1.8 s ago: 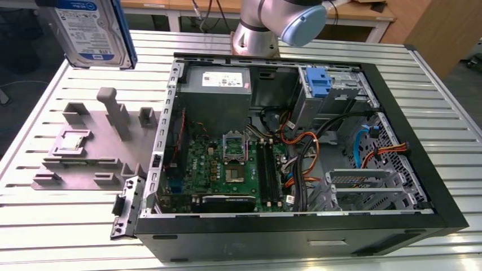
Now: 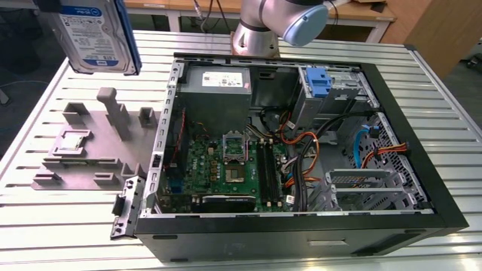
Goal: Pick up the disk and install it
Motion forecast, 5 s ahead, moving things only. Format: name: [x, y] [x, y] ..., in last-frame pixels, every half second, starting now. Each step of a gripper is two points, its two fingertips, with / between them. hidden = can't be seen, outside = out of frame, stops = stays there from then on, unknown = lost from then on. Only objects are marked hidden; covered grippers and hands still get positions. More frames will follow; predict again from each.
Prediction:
hard disk in blue caddy: [90, 33] [90, 35] [89, 36] [88, 38] [90, 37] [91, 37] [92, 36] [97, 36] [103, 37] [110, 37] [116, 37]
gripper: [63, 2]/[55, 12] [62, 5]/[53, 14] [61, 7]/[52, 17] [61, 7]/[52, 17] [61, 6]/[52, 16] [61, 5]/[52, 15] [65, 5]/[56, 15] [71, 6]/[62, 15] [77, 6]/[69, 16] [83, 6]/[76, 16] [91, 7]/[83, 17]

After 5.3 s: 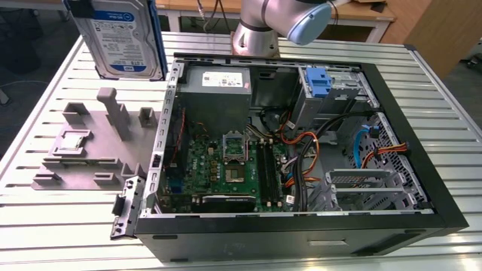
hard disk in blue caddy: [120, 37] [123, 37] [125, 38] [126, 39] [126, 40] [132, 41] [139, 42] [146, 42] [153, 42] [159, 42] [163, 42]
gripper: [95, 7]/[87, 17] [97, 7]/[91, 17] [100, 7]/[93, 17] [100, 8]/[93, 18] [100, 10]/[93, 20] [105, 11]/[98, 21] [114, 12]/[108, 22] [123, 12]/[117, 23] [130, 13]/[124, 23] [136, 13]/[131, 23] [141, 13]/[136, 24]

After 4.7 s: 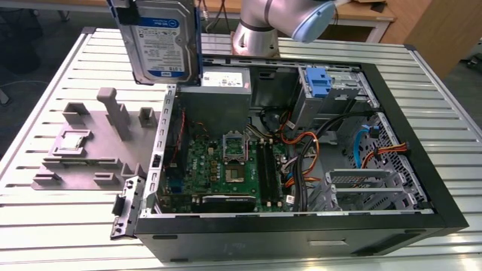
hard disk in blue caddy: [161, 42] [164, 42] [166, 43] [168, 43] [171, 43] [173, 43] [174, 43] [176, 42] [180, 42] [182, 42] [184, 42]
gripper: [138, 13]/[133, 23] [143, 13]/[138, 24] [146, 14]/[141, 24] [148, 14]/[144, 24] [149, 14]/[144, 24] [149, 14]/[145, 24] [151, 14]/[147, 24] [154, 14]/[150, 24] [156, 14]/[152, 24] [159, 14]/[155, 24] [161, 14]/[157, 25]

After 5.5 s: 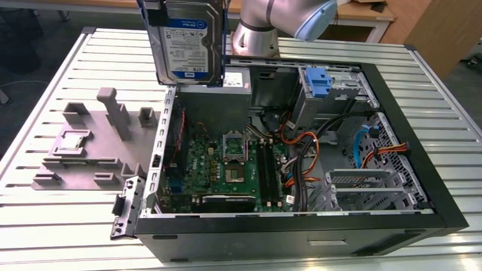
hard disk in blue caddy: [187, 42] [191, 43] [194, 43] [199, 43] [205, 43] [210, 43] [215, 43] [219, 43] stops
gripper: [165, 15]/[161, 25] [168, 15]/[165, 25] [172, 15]/[169, 25] [177, 15]/[174, 25] [183, 16]/[180, 26] [188, 16]/[186, 26] [193, 16]/[191, 26] [198, 16]/[196, 26] stops

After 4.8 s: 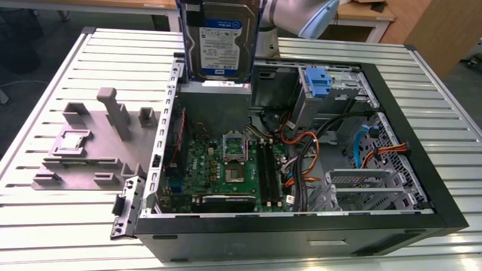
hard disk in blue caddy: [221, 41] [222, 42] [224, 43] [225, 44] [234, 45] [238, 45] [240, 46] [241, 47] [244, 48] [248, 50] [252, 51]
gripper: [199, 14]/[197, 25] [200, 16]/[198, 27] [201, 17]/[199, 28] [205, 17]/[203, 29] [214, 18]/[212, 29] [219, 18]/[217, 29] [219, 18]/[217, 29] [219, 20]/[217, 31] [219, 23]/[217, 34] [221, 25]/[220, 37] [228, 26]/[227, 37]

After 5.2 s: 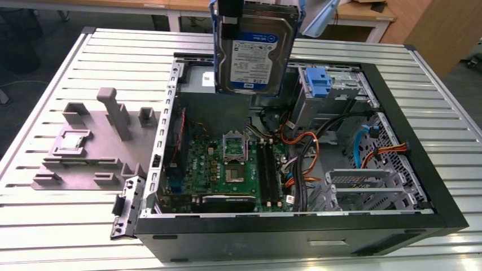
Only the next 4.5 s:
hard disk in blue caddy: [254, 51] [257, 53] [260, 55] [263, 57] [264, 58] [264, 58] [265, 58] [268, 58] [273, 59] [275, 59]
gripper: [231, 26]/[230, 38] [237, 27]/[236, 39] [239, 30]/[238, 41] [240, 32]/[239, 44] [241, 33]/[241, 45] [241, 33]/[241, 45] [242, 33]/[241, 45] [246, 33]/[245, 45] [252, 33]/[251, 45] [252, 35]/[252, 46]

